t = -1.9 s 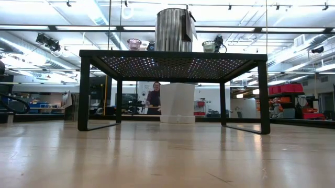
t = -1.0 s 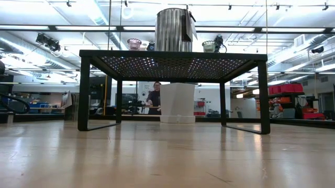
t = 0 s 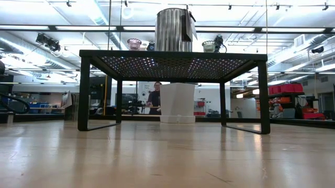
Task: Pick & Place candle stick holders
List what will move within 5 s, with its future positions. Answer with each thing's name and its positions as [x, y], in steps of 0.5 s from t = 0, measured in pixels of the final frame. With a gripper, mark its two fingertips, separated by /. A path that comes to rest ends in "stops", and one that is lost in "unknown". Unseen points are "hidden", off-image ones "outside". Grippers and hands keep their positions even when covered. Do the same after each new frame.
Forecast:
robot's right gripper: outside outside outside outside outside/[164, 10] outside/[162, 20] outside/[154, 7] outside outside/[151, 2] outside/[156, 12] outside/[169, 12]

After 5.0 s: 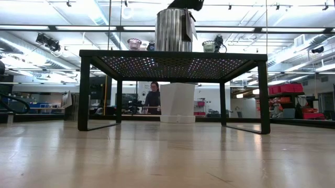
ribbed silver candle holder with tag: [174, 31] [174, 31] [174, 31] [174, 31] [174, 31] [174, 31] [174, 31] [176, 30] [179, 29] [188, 24] [203, 18]
robot's right gripper: outside/[169, 12] outside/[171, 13] outside/[170, 21] [166, 2]/[167, 27] [168, 13]/[169, 36] [170, 19]/[170, 40] [170, 19]/[170, 40] [170, 20]/[170, 39] [170, 20]/[170, 39] outside/[182, 22] outside/[196, 21]

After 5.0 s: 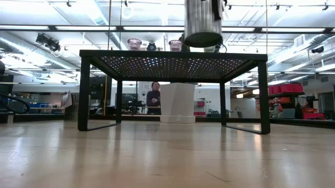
ribbed silver candle holder with tag: [203, 18] [216, 27] [219, 32] [218, 31] [218, 31] [218, 29] [219, 28] [219, 31] stops
robot's right gripper: outside/[196, 21] [213, 14]/[209, 31] [213, 19]/[210, 35] [211, 18]/[210, 35] [210, 19]/[211, 36] [212, 19]/[212, 36] [212, 17]/[212, 35] [212, 20]/[212, 38] [214, 19]/[212, 39] [216, 14]/[214, 36] [216, 6]/[215, 28]

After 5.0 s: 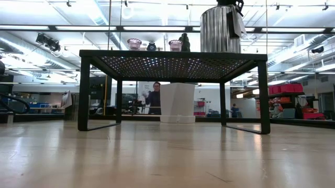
robot's left gripper: outside outside outside outside outside outside outside outside outside outside [107, 3]/outside
robot's right gripper: [216, 6]/[215, 28] outside/[199, 13] [210, 6]/[209, 14] [213, 13]/[213, 14] [222, 17]/[222, 17] [227, 21]/[227, 21] [226, 28]/[226, 28] [227, 28]/[227, 28] [225, 26]/[225, 26] outside outside

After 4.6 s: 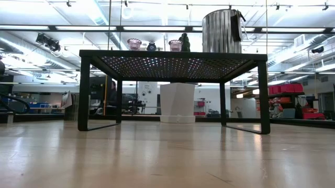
robot's left gripper: outside [107, 5]/outside [95, 32]/[103, 24] [89, 56]/[100, 53] [86, 71]/[101, 67] [82, 76]/[96, 74] [79, 78]/[94, 77] [80, 86]/[95, 85] [73, 96]/[89, 97] stops

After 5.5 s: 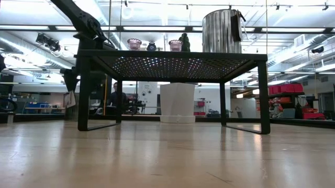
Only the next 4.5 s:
robot's left gripper: [72, 98]/[86, 100] [72, 98]/[86, 101] [73, 99]/[85, 101] [74, 87]/[86, 88] [78, 85]/[91, 86] [75, 86]/[91, 85] [78, 86]/[94, 84] [82, 86]/[98, 83] [80, 86]/[94, 83] [78, 85]/[91, 85]

